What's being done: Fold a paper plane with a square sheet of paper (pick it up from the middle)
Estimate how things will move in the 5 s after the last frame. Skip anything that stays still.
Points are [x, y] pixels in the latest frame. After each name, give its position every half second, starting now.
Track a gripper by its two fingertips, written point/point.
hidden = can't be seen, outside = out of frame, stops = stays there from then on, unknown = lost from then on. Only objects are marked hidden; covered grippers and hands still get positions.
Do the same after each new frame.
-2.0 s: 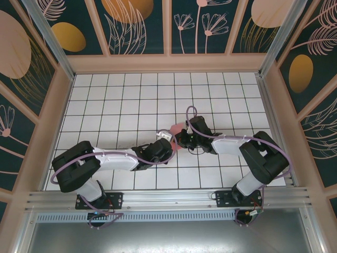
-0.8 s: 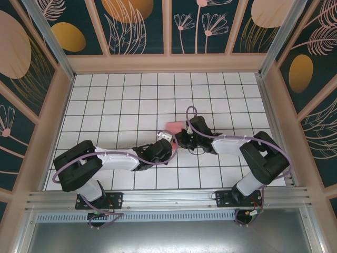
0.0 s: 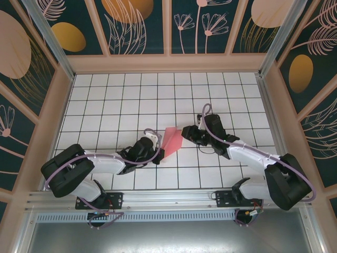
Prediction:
robot's right gripper: [181, 132]/[185, 134] [176, 138]/[178, 139] [173, 140]/[174, 141] [169, 140]/[171, 140] stops

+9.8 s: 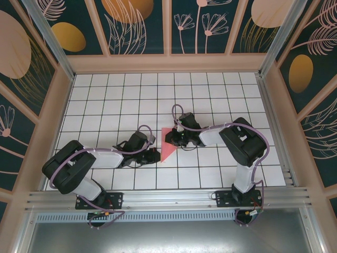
robot's left gripper: [161, 159]/[161, 159] [159, 156]/[159, 156] [165, 147]/[166, 147] [164, 156]/[165, 155] [160, 162]/[161, 161] [161, 149]/[162, 149] [167, 147]/[169, 146] [166, 153]/[167, 153] [166, 158]/[166, 158] [166, 162]/[166, 162] [160, 170]/[160, 170]

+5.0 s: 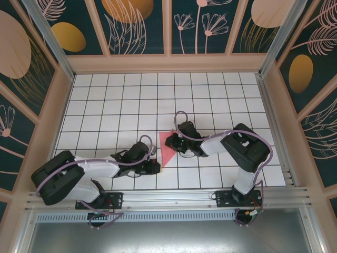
robot's left gripper: [160, 170]/[161, 170] [156, 158]/[156, 158] [166, 153]/[167, 153] [165, 156]/[165, 156] stops
robot's right gripper: [166, 143]/[167, 144] [170, 144]/[171, 146] [170, 145]/[171, 146] [171, 143]/[172, 145] [169, 143]/[170, 143] [173, 141]/[174, 141] [184, 130]/[184, 131] [174, 129]/[175, 129] [173, 143]/[174, 143] [165, 148]/[166, 148] [166, 152]/[167, 152]

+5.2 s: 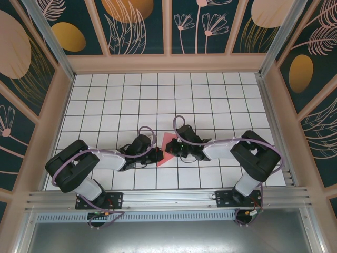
robot's left gripper: [163, 156]/[163, 156] [163, 156]/[163, 156] [162, 156]/[163, 156] [162, 156]/[162, 156] [162, 157]/[162, 157] [165, 148]/[166, 148] [167, 154]/[168, 153] [163, 160]/[164, 160] [160, 166]/[160, 166] [152, 169]/[153, 169] [166, 151]/[168, 151]
robot's right gripper: [166, 150]/[166, 150] [165, 150]/[166, 150] [179, 134]/[180, 135] [174, 133]/[174, 133] [170, 145]/[170, 145] stops

